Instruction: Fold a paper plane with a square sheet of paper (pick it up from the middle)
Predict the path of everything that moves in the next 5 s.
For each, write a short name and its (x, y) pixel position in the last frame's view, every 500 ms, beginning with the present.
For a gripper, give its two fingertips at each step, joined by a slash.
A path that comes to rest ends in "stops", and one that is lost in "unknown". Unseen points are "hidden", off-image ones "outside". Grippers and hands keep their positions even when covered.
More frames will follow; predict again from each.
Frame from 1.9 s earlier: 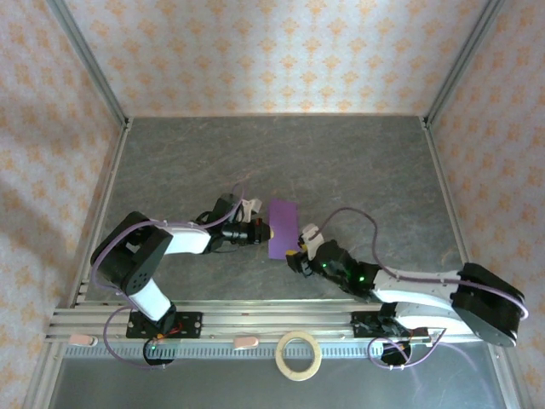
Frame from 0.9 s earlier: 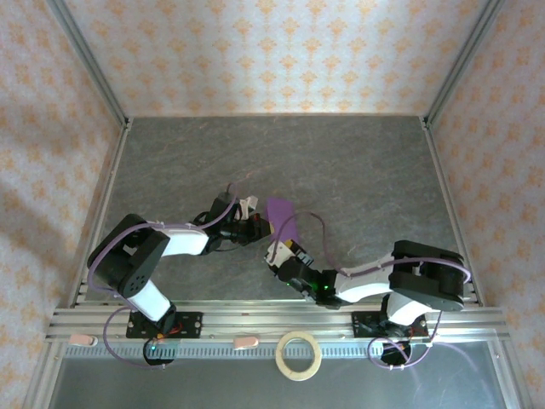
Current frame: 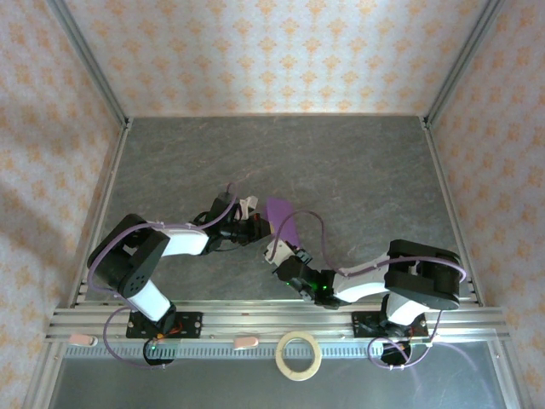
purple paper sheet: (284, 226) (284, 226) (280, 228) (276, 231) (272, 233) (272, 233) (272, 236) (272, 236) (272, 233) (275, 232) (277, 231)
robot's left gripper: (273, 231)/(273, 231) (272, 232)/(274, 231) (248, 215)/(258, 210) (254, 202)/(259, 199) (267, 196)/(271, 194) (278, 207)/(279, 207) (278, 214)/(279, 213) (274, 212)/(275, 212) (273, 218)/(274, 218) (278, 216)/(278, 216) (278, 215)/(279, 215)
robot's right gripper: (277, 247)/(280, 244) (277, 247)/(277, 247) (271, 241)/(271, 241) (267, 246)/(267, 246) (273, 248)/(273, 248) (273, 250)/(273, 250) (274, 252)/(274, 252) (274, 253)/(274, 253) (272, 250)/(272, 250) (278, 245)/(278, 245) (281, 243)/(281, 243)

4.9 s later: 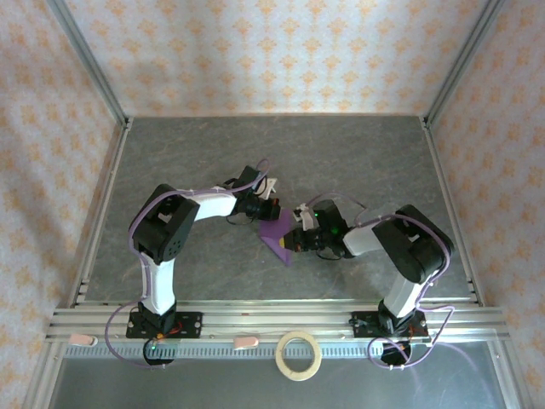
robot's left gripper: (278, 215)/(279, 215) (278, 215)/(279, 215) (278, 215)/(279, 215) (278, 215)/(279, 215) (278, 215)/(279, 215) (278, 215)/(279, 215) (279, 213)/(280, 213) (275, 192)/(275, 192) (264, 221)/(264, 220) (279, 209)/(280, 209) (280, 210)/(280, 210)

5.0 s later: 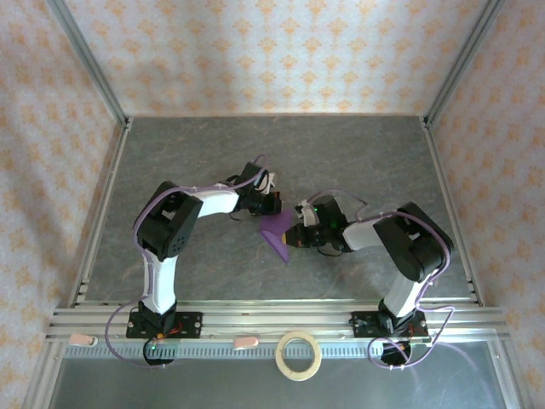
robot's left gripper: (280, 210)/(280, 210) (280, 210)/(280, 210) (279, 210)/(280, 210) (279, 210)/(280, 210) (279, 209)/(280, 209) (279, 209)/(279, 209) (277, 207)/(279, 207) (266, 213)/(267, 212) (276, 229)/(277, 229) (273, 237)/(274, 237) (270, 233)/(270, 233)

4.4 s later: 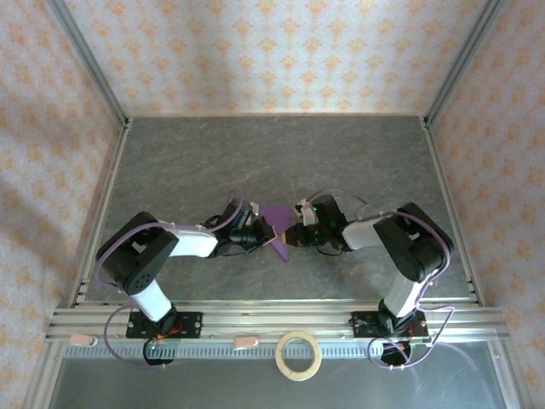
robot's right gripper: (283, 239)/(283, 239) (283, 239)/(283, 239) (283, 239)/(283, 239) (281, 224)/(287, 224) (269, 242)/(269, 242) (272, 243)/(272, 243) (273, 251)/(273, 251) (278, 255)/(278, 255) (284, 258)/(284, 258) (288, 263)/(288, 263) (275, 254)/(275, 254)

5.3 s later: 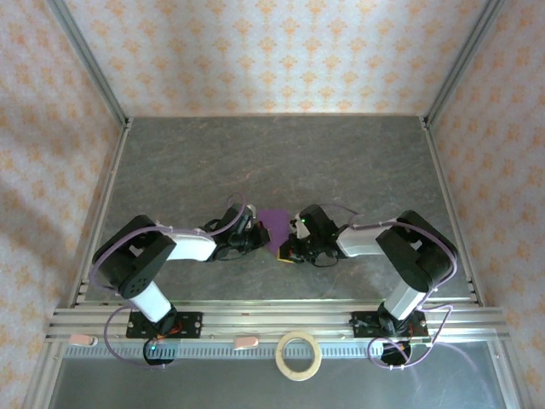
robot's left gripper: (268, 237)/(269, 237) (272, 242)/(272, 242) (266, 238)/(266, 238) (265, 226)/(265, 226) (271, 236)/(271, 236) (270, 236)/(271, 236) (270, 236)/(271, 236) (262, 243)/(263, 242) (240, 223)/(250, 216) (243, 234)/(253, 228) (248, 232)/(259, 225)
robot's right gripper: (279, 259)/(279, 259) (279, 259)/(279, 259) (279, 259)/(279, 259) (279, 259)/(279, 259) (279, 257)/(279, 257) (276, 253)/(276, 253) (290, 267)/(290, 267) (291, 238)/(295, 238) (278, 238)/(286, 239) (277, 247)/(279, 247) (280, 246)/(280, 246)

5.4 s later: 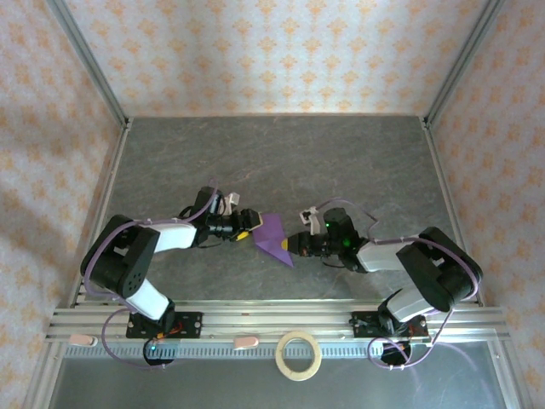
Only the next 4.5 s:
purple paper sheet: (270, 236) (272, 236) (272, 231) (272, 226) (272, 221) (272, 221) (272, 221) (273, 221) (273, 222) (271, 228)
robot's left gripper: (251, 231)/(262, 223) (259, 228)/(265, 223) (267, 224)/(268, 224) (265, 219)/(266, 218) (270, 214)/(272, 211) (272, 210)/(276, 206) (273, 213)/(276, 211) (274, 213)/(277, 211) (272, 214)/(277, 210) (269, 215)/(275, 210)
robot's right gripper: (283, 246)/(283, 246) (287, 244)/(287, 244) (291, 239)/(294, 239) (286, 242)/(294, 236) (285, 249)/(294, 241) (285, 242)/(295, 235) (283, 247)/(293, 239) (277, 241)/(286, 235) (283, 242)/(285, 241) (284, 243)/(284, 243)

